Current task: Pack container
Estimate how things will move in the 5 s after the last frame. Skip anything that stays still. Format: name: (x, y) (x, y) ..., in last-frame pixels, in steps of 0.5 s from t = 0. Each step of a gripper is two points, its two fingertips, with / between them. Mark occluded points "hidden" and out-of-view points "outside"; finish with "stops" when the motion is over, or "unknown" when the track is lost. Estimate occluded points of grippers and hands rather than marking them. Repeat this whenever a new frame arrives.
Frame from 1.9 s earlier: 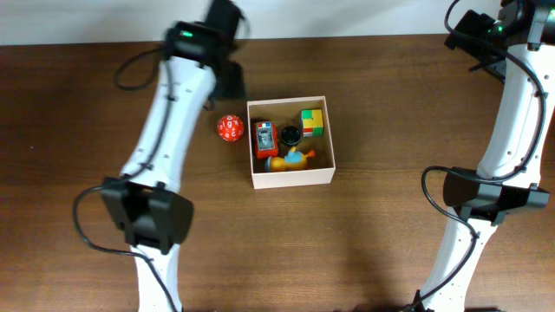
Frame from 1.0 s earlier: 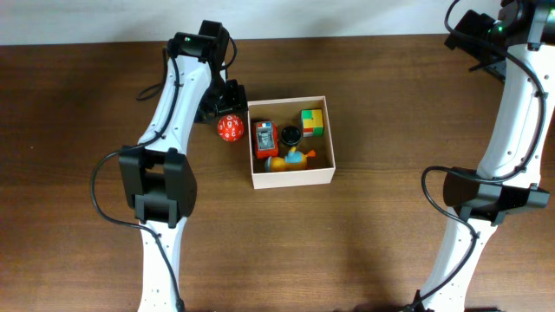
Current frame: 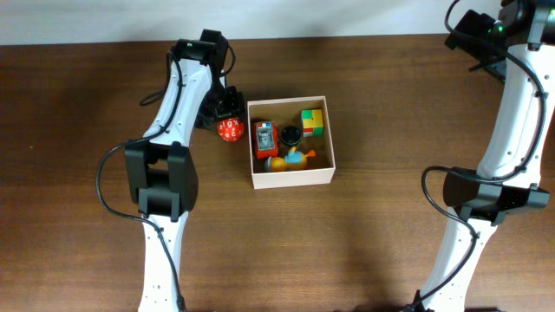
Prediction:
red many-sided die with white markings: (231, 128) (231, 129) (232, 130) (225, 126) (221, 111) (258, 107) (290, 107) (301, 126) (313, 145) stops
robot's left gripper: (212, 128)/(241, 121) (217, 128)/(240, 123) (223, 129)/(238, 126) (217, 123)/(233, 119) (213, 109)/(229, 106) (238, 92)/(254, 92) (289, 101)/(304, 107) (298, 125)/(312, 133) (300, 133)/(317, 143) (294, 128)/(315, 141) (273, 111)/(297, 121)

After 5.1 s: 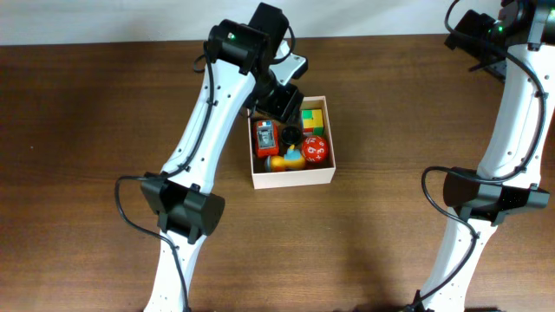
robot's left gripper: (271, 110)/(295, 120) (172, 66)/(211, 66) (117, 70)/(160, 62) (69, 116)/(123, 103) (109, 168)/(147, 149) (123, 206)/(162, 183) (131, 215)/(169, 194) (131, 215)/(169, 194) (138, 194)/(182, 186) (153, 198)/(197, 201) (151, 199)/(197, 203)

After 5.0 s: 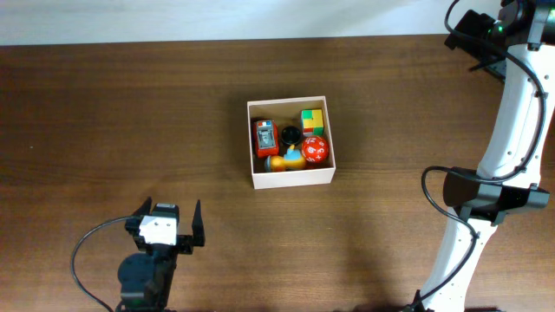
robot's right gripper: (455, 44)/(496, 70) (455, 44)/(496, 70) (455, 44)/(496, 70) (455, 44)/(496, 70) (474, 47)/(520, 78) (464, 105)/(517, 136) (448, 84)/(492, 104) (423, 156)/(460, 167) (401, 183)/(439, 191) (389, 190)/(433, 189) (385, 192)/(431, 188)

